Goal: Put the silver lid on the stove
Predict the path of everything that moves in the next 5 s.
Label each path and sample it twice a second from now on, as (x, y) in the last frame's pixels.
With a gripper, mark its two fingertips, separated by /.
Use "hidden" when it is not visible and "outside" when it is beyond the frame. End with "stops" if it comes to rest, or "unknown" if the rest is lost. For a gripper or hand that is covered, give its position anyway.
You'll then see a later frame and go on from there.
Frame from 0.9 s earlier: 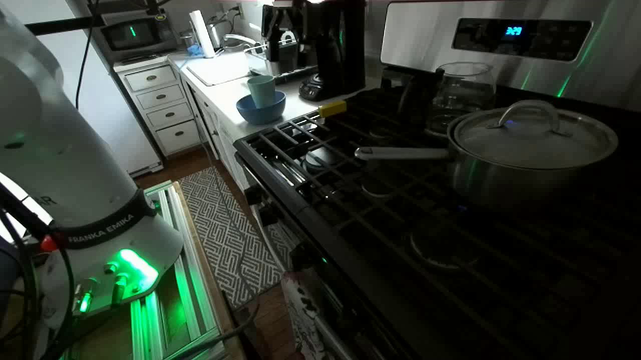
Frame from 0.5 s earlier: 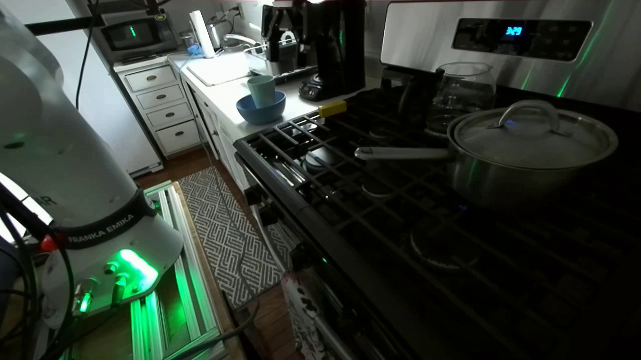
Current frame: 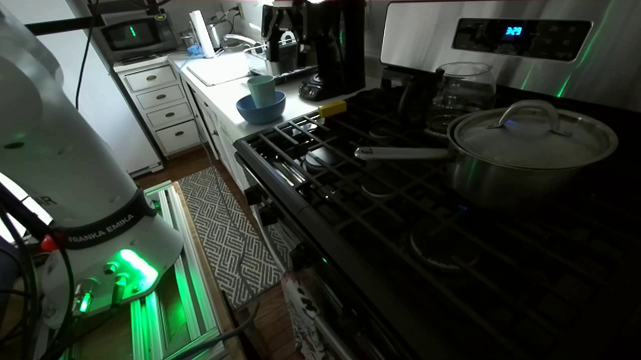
silver pot lid: (534, 135) (534, 135) (534, 135) (534, 135) (534, 135) (534, 135) (534, 135) (534, 135) (533, 124) (530, 81) (447, 46)
gripper: (301, 66)/(276, 63) (299, 77)/(279, 67) (330, 76)/(315, 65) (358, 57)/(347, 48) (423, 54)/(415, 38) (518, 79)/(518, 55) (516, 109)/(522, 87) (527, 120)/(531, 107) (530, 110)/(530, 108) (535, 63)/(534, 61) (447, 14)/(446, 14)

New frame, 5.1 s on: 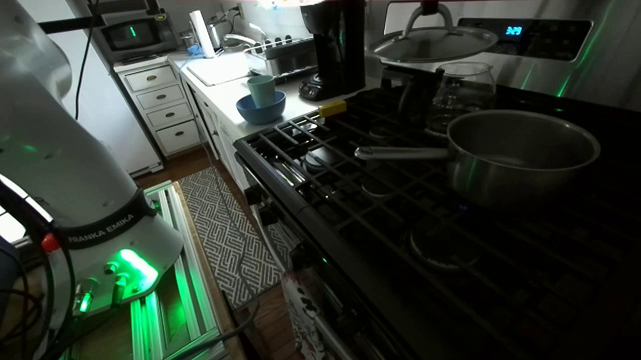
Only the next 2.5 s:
silver pot lid: (433, 41) (361, 69) (348, 111) (341, 150) (345, 163) (346, 164)
gripper: (433, 15)/(432, 14) (359, 44)/(359, 43) (334, 100)/(336, 97) (337, 135)/(339, 132) (343, 149)/(347, 143) (345, 128)/(352, 113)

